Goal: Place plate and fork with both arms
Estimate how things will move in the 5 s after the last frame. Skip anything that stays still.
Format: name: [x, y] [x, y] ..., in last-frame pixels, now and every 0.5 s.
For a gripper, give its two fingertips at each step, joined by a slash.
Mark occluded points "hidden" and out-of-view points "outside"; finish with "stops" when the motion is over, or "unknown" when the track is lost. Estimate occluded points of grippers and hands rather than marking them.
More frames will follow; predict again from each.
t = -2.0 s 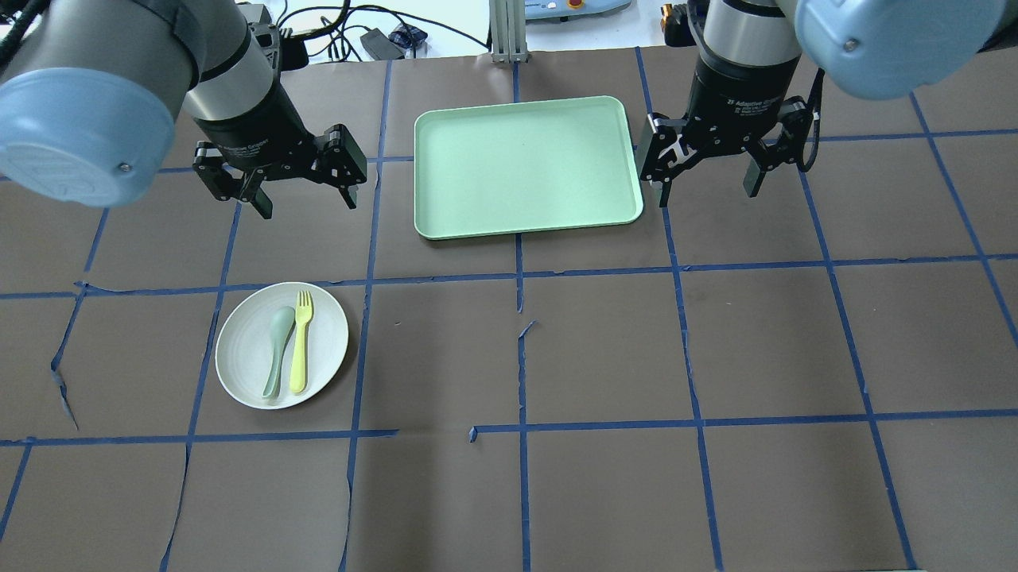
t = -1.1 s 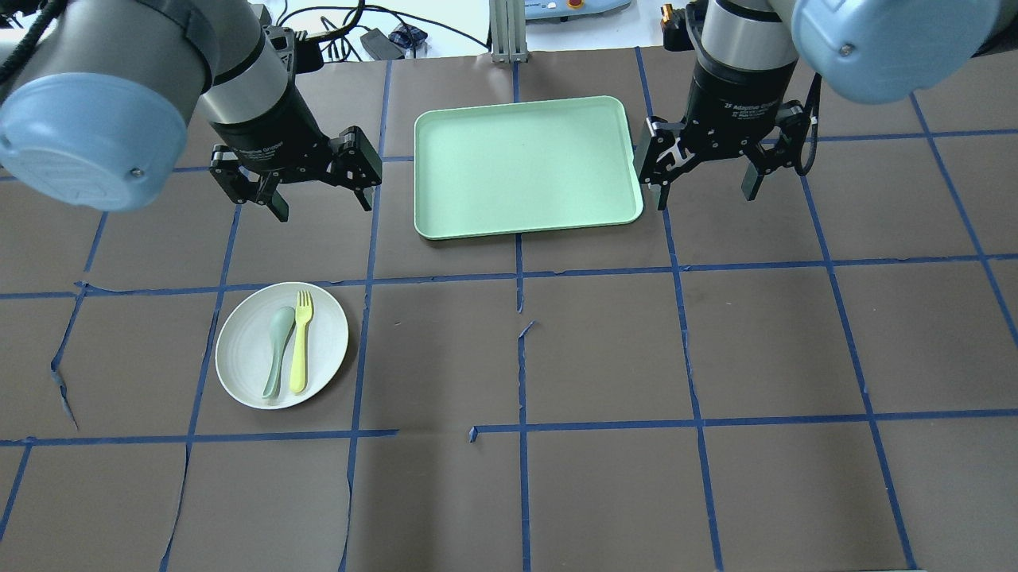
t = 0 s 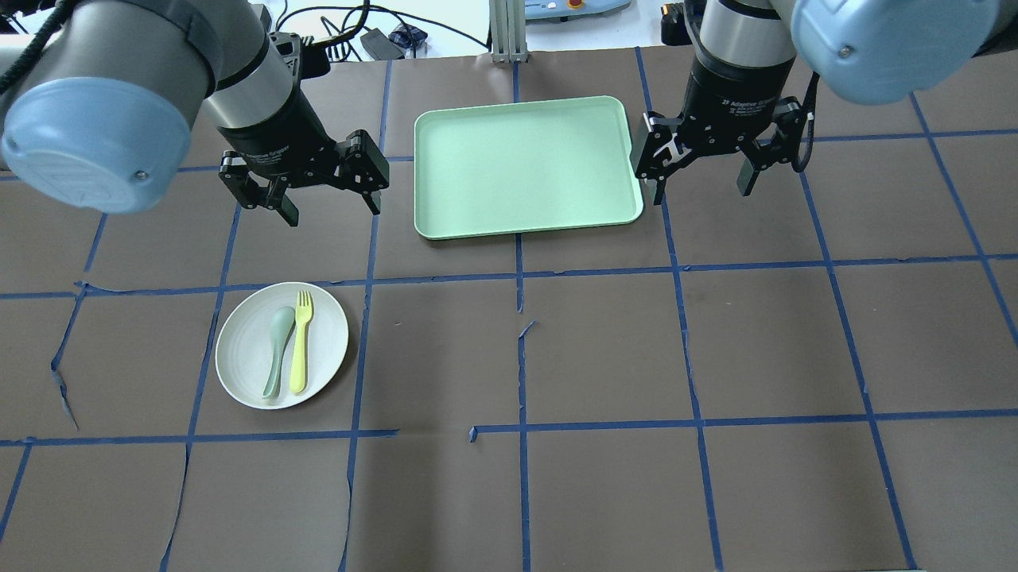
white round plate: [282, 345] [282, 345] [282, 345] [282, 345] [282, 345] [282, 345] [282, 345] [281, 345] [278, 344] [278, 324] [285, 285]
yellow plastic fork: [301, 342] [301, 342] [301, 342] [301, 342] [301, 342] [301, 342] [301, 342] [300, 341] [297, 339] [298, 321] [306, 284]
pale green spoon: [278, 348] [278, 348] [278, 348] [278, 348] [278, 348] [278, 348] [278, 348] [278, 348] [275, 347] [275, 328] [283, 291]
robot's left gripper: [300, 220]/[375, 209] [269, 220]/[348, 213] [257, 226]/[336, 221] [196, 249]/[268, 245] [143, 289]/[207, 284] [158, 314]/[214, 309] [187, 339]/[236, 333] [203, 350]/[245, 346] [221, 350]/[233, 348] [221, 330]/[226, 329] [220, 295]/[222, 294]
robot's right gripper: [659, 198]/[739, 190] [659, 197]/[739, 190] [660, 198]/[739, 190] [660, 197]/[740, 189] [659, 199]/[738, 191] [652, 207]/[731, 199] [640, 216]/[717, 206] stops

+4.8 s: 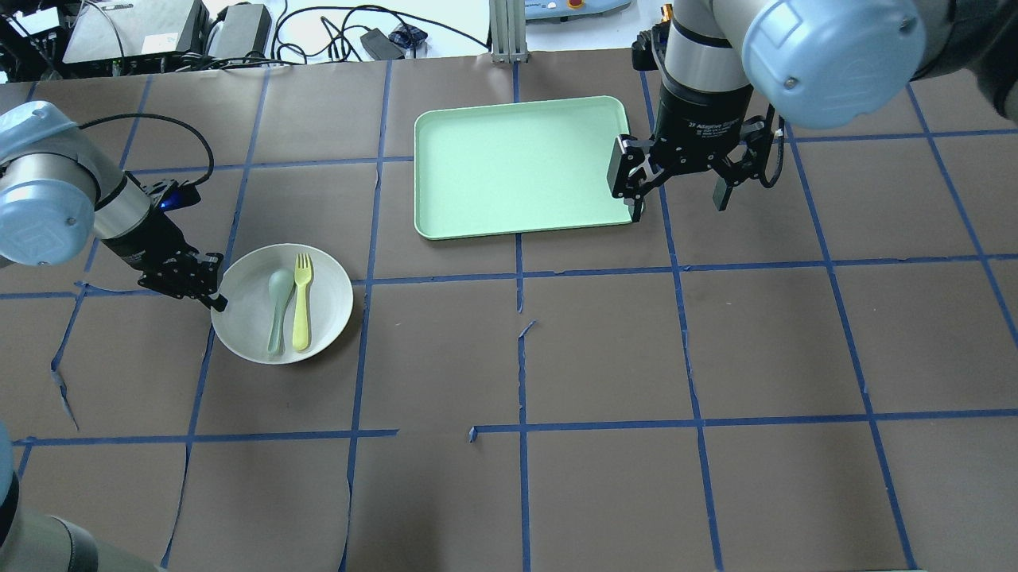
white round plate: [282, 304] [290, 261] [369, 201] [444, 151] [486, 137] [498, 148] [510, 159] [517, 165] stops
yellow plastic fork: [302, 302] [311, 260] [387, 199] [459, 149] [500, 135] [512, 147] [523, 159] [530, 165] stops
pale green spoon: [278, 308] [289, 267] [365, 210] [440, 161] [482, 146] [493, 157] [504, 167] [511, 173] stops
robot's left gripper: [221, 309]/[224, 308] [229, 272]/[231, 272] [306, 208]/[308, 208] [390, 163]/[392, 162] [432, 152]/[434, 151] [454, 163]/[456, 163] [463, 174]/[465, 173] [433, 163]/[467, 153] [337, 148]/[396, 139] [275, 174]/[344, 164] [269, 199]/[340, 188]
robot's right gripper: [638, 215]/[715, 205] [638, 215]/[715, 206] [639, 215]/[716, 205] [641, 215]/[718, 205] [640, 216]/[717, 206] [639, 213]/[716, 203] [637, 207]/[714, 197] [631, 179]/[706, 169] [609, 146]/[678, 137] [572, 144]/[628, 137] [547, 144]/[582, 140]

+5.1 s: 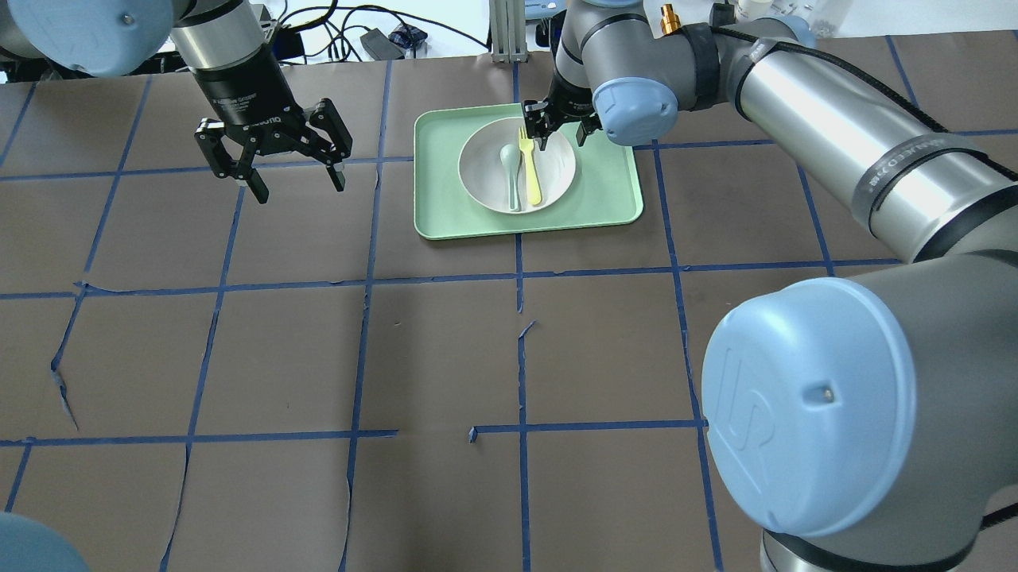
yellow plastic fork: [530, 165] [530, 165] [530, 165] [530, 165] [530, 165] [531, 165] [532, 158] [544, 146] [589, 144] [609, 148] [608, 153]
robot's right gripper: [545, 144]/[580, 140] [542, 149]/[566, 146] [531, 161]/[555, 158] [524, 171]/[547, 168] [523, 175]/[544, 173] [528, 176]/[539, 175] [528, 171]/[538, 170] [536, 156]/[546, 155] [598, 141]/[609, 140] [605, 163]/[615, 162] [604, 165]/[614, 165]

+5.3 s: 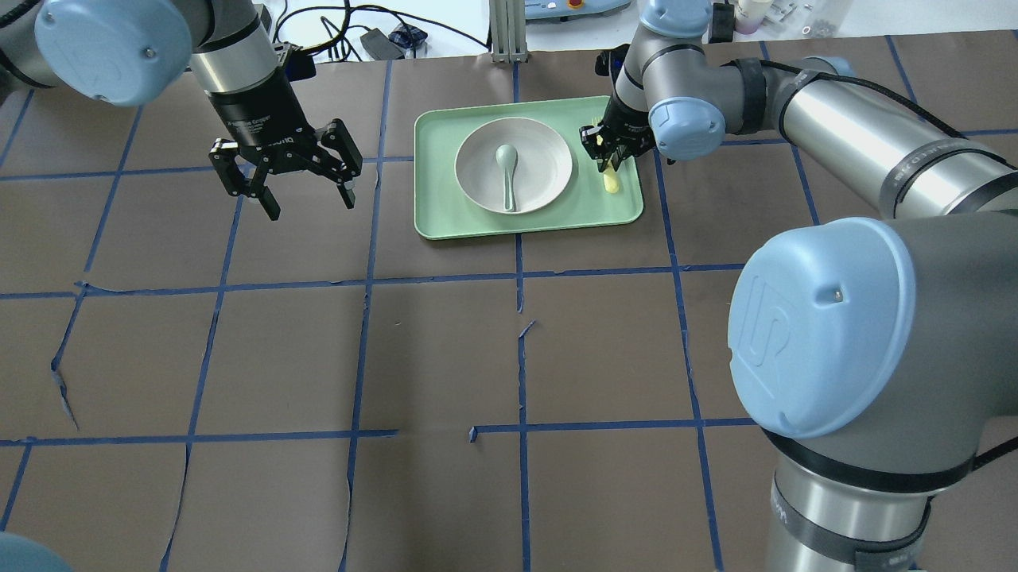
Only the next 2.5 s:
robot's left gripper: [280, 217]/[349, 205] [278, 215]/[348, 204] [276, 204]/[347, 192] [276, 181]/[348, 166] [280, 189]/[355, 181] [278, 190]/[354, 188]
robot's right gripper: [604, 165]/[614, 165] [593, 157]/[635, 156] [633, 152]/[695, 145] [666, 148]/[744, 140] [647, 154]/[728, 149] [643, 157]/[724, 151]

